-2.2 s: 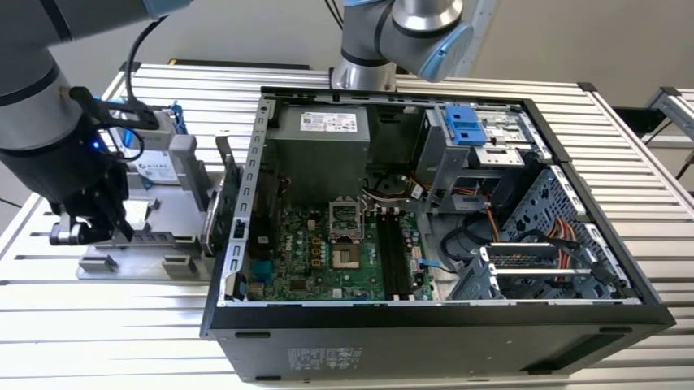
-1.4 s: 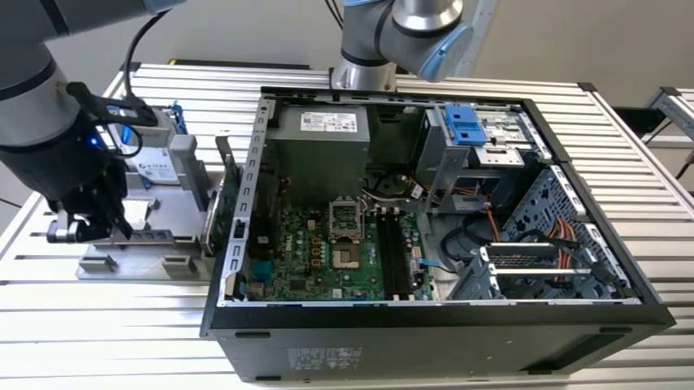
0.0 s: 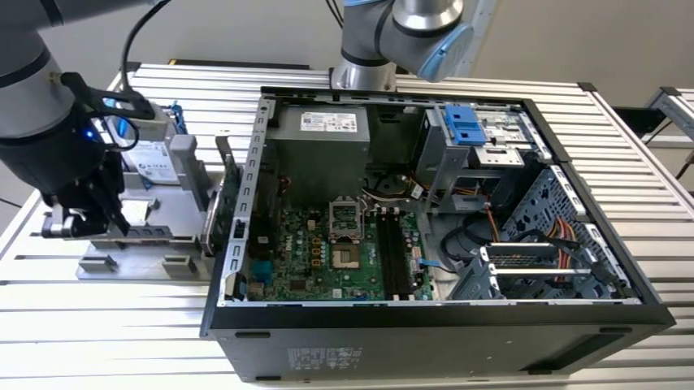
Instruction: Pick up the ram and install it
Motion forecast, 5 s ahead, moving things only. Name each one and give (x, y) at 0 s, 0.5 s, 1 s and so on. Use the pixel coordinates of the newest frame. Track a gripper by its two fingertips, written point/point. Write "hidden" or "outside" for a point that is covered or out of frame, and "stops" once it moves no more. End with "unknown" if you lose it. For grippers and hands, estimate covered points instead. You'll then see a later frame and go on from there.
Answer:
RAM stick: (115, 233) (113, 231) (112, 230) (112, 230) (111, 228) (110, 227) (109, 225) (108, 223) stops
gripper: (119, 232)/(119, 232) (118, 230)/(118, 230) (117, 229)/(117, 229) (116, 228)/(116, 228) (115, 227)/(115, 227) (114, 225)/(114, 225) (113, 224)/(113, 224) (112, 222)/(112, 222) stops

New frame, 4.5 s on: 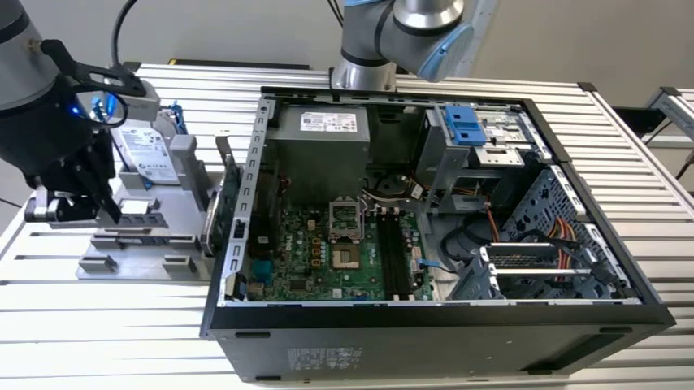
RAM stick: (106, 220) (106, 219) (106, 218) (105, 218) (104, 217) (104, 217) (103, 214) (101, 212) (99, 210) stops
gripper: (110, 219)/(110, 219) (109, 218)/(109, 218) (109, 217)/(109, 217) (108, 216)/(108, 216) (108, 216)/(108, 216) (107, 215)/(107, 215) (105, 213)/(105, 213) (104, 210)/(104, 210) (102, 208)/(102, 208) stops

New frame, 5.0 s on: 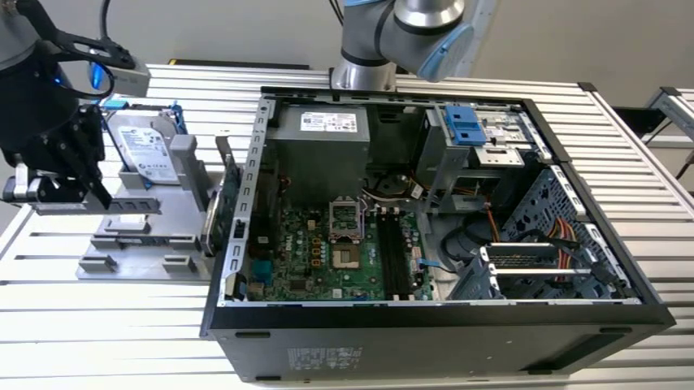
RAM stick: (97, 207) (94, 205) (93, 203) (91, 202) (90, 200) (90, 200) (89, 199) (87, 198) (86, 196) stops
gripper: (100, 204)/(100, 204) (98, 202)/(98, 202) (97, 201)/(97, 201) (96, 199)/(96, 199) (95, 198)/(95, 198) (95, 197)/(95, 197) (95, 197)/(95, 197) (93, 195)/(93, 195) (92, 193)/(92, 193) stops

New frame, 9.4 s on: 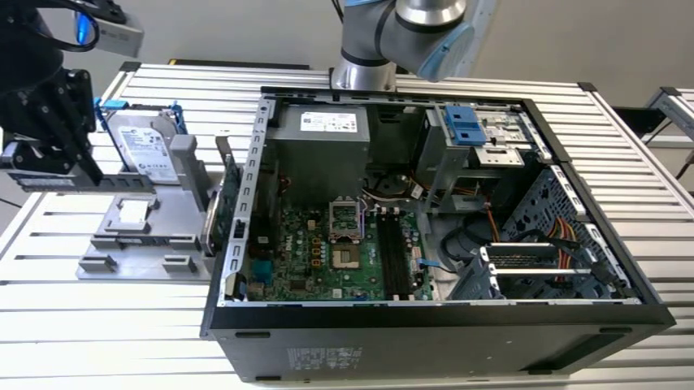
RAM stick: (83, 183) (86, 183) (89, 183) (91, 183) (94, 183) (98, 183) (101, 183) (104, 183) (108, 183) (112, 183) (115, 183)
gripper: (90, 180)/(90, 180) (92, 180)/(92, 180) (95, 180)/(95, 180) (98, 180)/(98, 180) (102, 180)/(102, 180) (105, 180)/(105, 180) (108, 180)/(108, 180) (112, 180)/(112, 180) (116, 180)/(116, 180) (119, 180)/(119, 180) (123, 180)/(123, 180)

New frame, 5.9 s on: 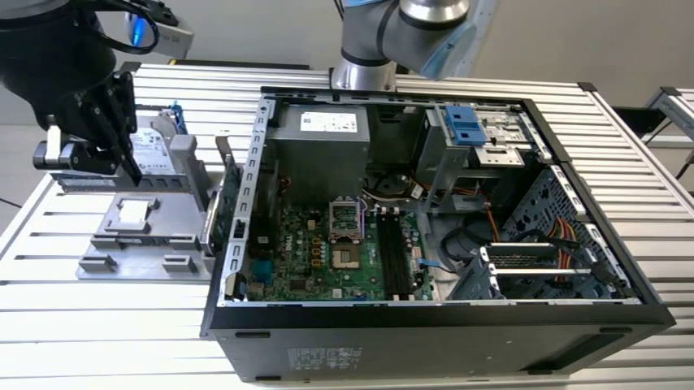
RAM stick: (123, 183) (126, 183) (130, 183) (134, 183) (138, 183) (141, 183) (145, 183) (148, 183) (152, 183) (156, 183) (160, 183)
gripper: (130, 180)/(130, 180) (134, 181)/(134, 181) (137, 181)/(137, 181) (141, 181)/(141, 181) (145, 181)/(145, 181) (148, 181)/(148, 181) (152, 181)/(152, 181) (155, 181)/(155, 181) (159, 181)/(159, 181) (163, 181)/(163, 181) (167, 181)/(167, 181)

